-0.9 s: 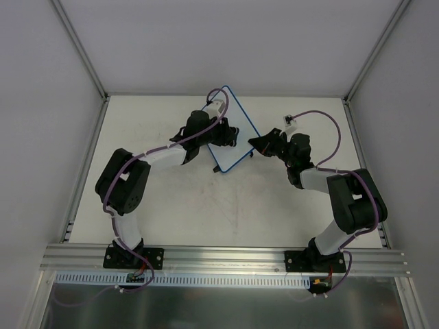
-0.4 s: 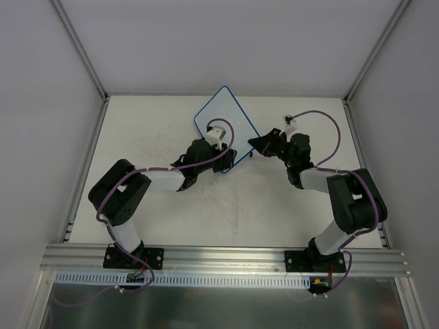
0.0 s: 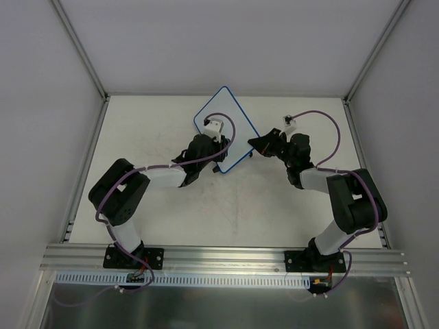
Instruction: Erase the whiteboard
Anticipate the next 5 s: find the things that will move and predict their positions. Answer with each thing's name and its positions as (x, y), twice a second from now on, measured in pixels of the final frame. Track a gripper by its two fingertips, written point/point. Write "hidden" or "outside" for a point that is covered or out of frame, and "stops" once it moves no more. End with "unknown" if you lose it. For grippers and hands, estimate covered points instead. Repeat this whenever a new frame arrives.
small black eraser: (224, 149) (224, 153) (227, 160) (223, 145) (184, 171) (174, 190) (174, 195) stops
left gripper: (228, 143)/(223, 157) (228, 147)/(223, 161) (232, 153)/(226, 168) (228, 137)/(223, 154) (186, 163)/(186, 179) (174, 180)/(175, 196) (173, 174)/(175, 196) (165, 166)/(175, 191) (155, 170)/(172, 191) (151, 173)/(170, 191) (148, 174)/(167, 189)
right gripper: (248, 141)/(253, 147) (248, 141)/(253, 147) (248, 141)/(253, 147) (248, 142)/(253, 147) (247, 142)/(252, 147) (247, 142)/(252, 147) (247, 142)/(252, 147) (246, 142)/(252, 147) (244, 143)/(251, 149) (244, 145)/(255, 155) (260, 144)/(271, 158)

